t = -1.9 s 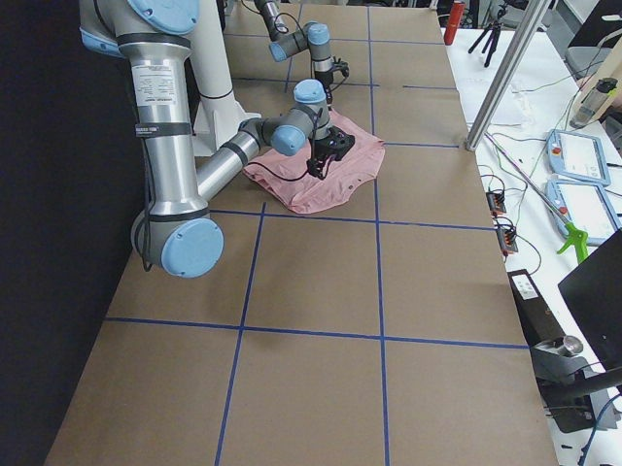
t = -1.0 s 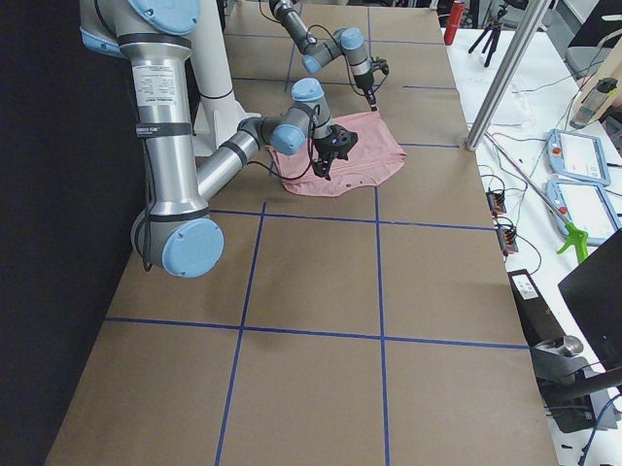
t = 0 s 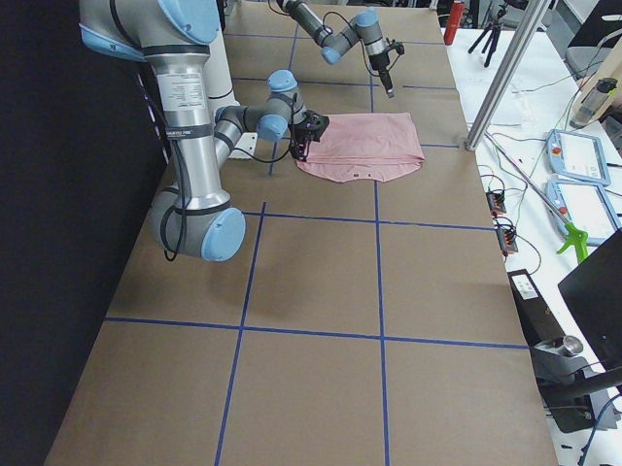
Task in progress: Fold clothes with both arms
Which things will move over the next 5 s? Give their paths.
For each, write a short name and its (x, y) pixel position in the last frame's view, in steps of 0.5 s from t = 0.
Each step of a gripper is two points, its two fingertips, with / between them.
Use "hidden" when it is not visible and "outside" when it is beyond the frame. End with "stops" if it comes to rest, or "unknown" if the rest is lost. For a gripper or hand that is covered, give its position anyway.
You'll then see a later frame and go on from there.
robot's left gripper: (388, 93)/(390, 97) (385, 93)/(387, 96) (384, 93)/(387, 96) (384, 93)/(387, 96) (384, 93)/(387, 96) (384, 93)/(387, 96) (385, 92)/(387, 95) (383, 90)/(386, 93) (381, 89)/(384, 92) (356, 89)/(360, 92) (318, 99)/(323, 102)
robot's right gripper: (314, 143)/(302, 161) (297, 146)/(285, 161) (309, 151)/(297, 164) (309, 156)/(297, 167) (307, 157)/(296, 166) (304, 157)/(294, 166) (302, 158)/(293, 166) (297, 161)/(297, 162) (297, 157)/(297, 157) stops

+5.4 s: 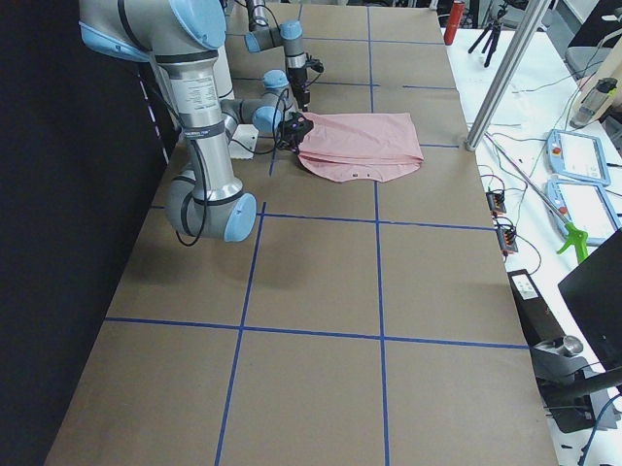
robot's left gripper: (301, 109)/(305, 112) (296, 112)/(299, 115) (296, 114)/(297, 114) (292, 99)/(292, 99) (302, 85)/(302, 85) (342, 90)/(342, 90) (368, 102)/(368, 102) (389, 107)/(389, 107) (393, 94)/(397, 102) (394, 60)/(392, 68) (393, 5)/(388, 13)
robot's right gripper: (297, 154)/(297, 154) (298, 154)/(298, 154) (299, 153)/(299, 153) (289, 145)/(289, 145) (308, 129)/(308, 129) (356, 131)/(356, 131) (382, 139)/(382, 139) (395, 155)/(395, 155) (422, 156)/(412, 171) (440, 183)/(433, 204) (451, 239)/(452, 268)

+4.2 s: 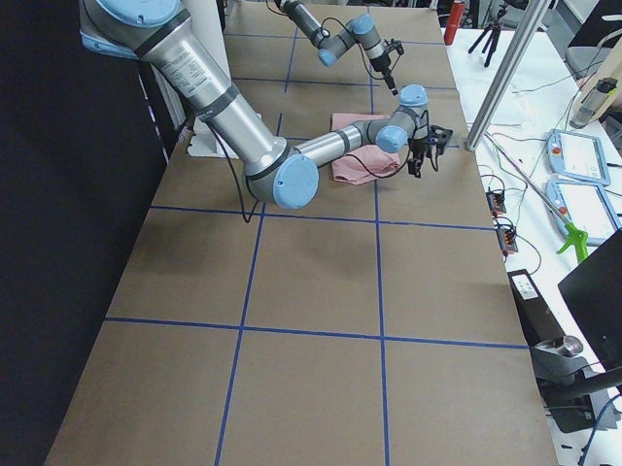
robot's left gripper: (393, 85)/(395, 94) (394, 35)/(390, 44) outside outside outside/(349, 4) outside/(344, 5) outside stops
robot's right gripper: (429, 160)/(419, 178) (448, 208)/(444, 233) (434, 257)/(437, 289) (372, 279)/(374, 312) (357, 273)/(359, 305) (354, 274)/(356, 307) (350, 278)/(351, 311) (349, 279)/(350, 312) stops

